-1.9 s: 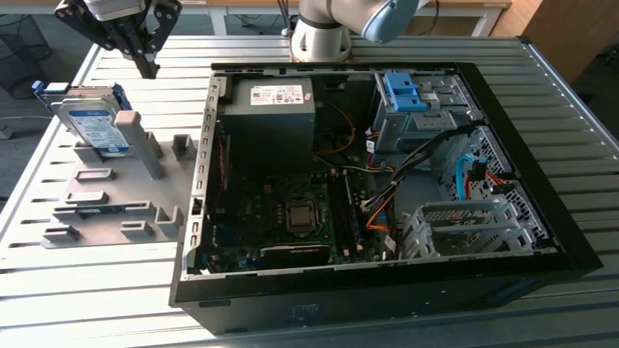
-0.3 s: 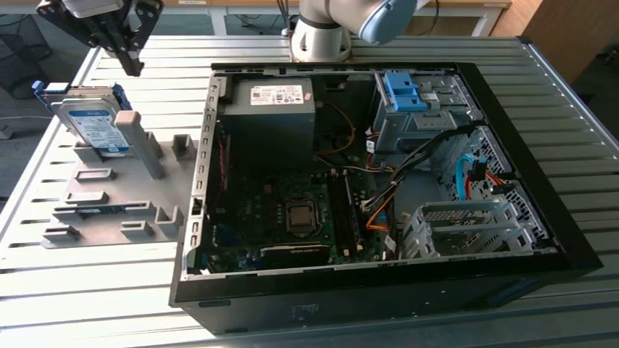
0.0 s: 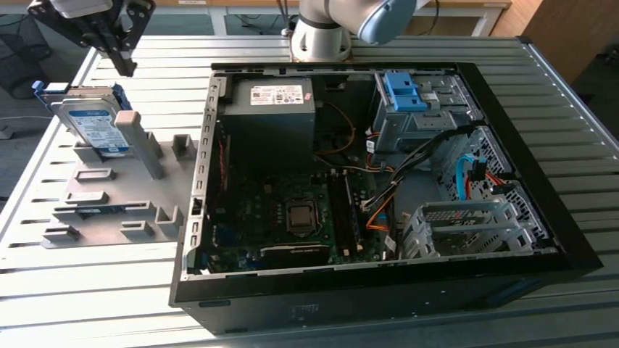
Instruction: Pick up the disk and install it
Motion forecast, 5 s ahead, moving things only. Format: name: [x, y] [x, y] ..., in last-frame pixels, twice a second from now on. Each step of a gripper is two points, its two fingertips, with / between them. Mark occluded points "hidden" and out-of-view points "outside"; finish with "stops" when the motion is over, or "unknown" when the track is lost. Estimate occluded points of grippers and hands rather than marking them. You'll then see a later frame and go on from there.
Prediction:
gripper: [135, 74]/[135, 74] [130, 74]/[129, 74] [130, 74]/[129, 74] [128, 74]/[128, 74] [122, 74]/[122, 74] [112, 73]/[112, 73] [106, 73]/[106, 73] [105, 73]/[105, 73] stops

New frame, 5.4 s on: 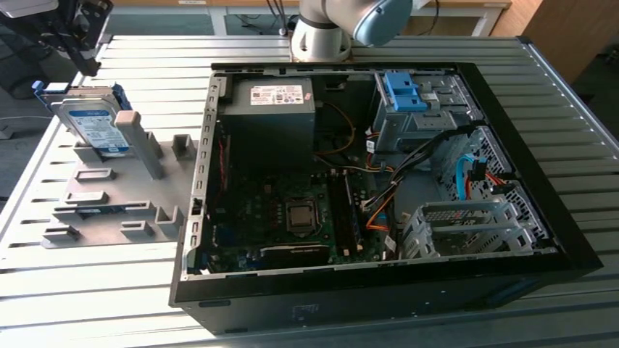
gripper: [99, 73]/[98, 73] [91, 72]/[91, 72] [81, 70]/[81, 70] [72, 69]/[71, 69] [59, 71]/[58, 71] stops

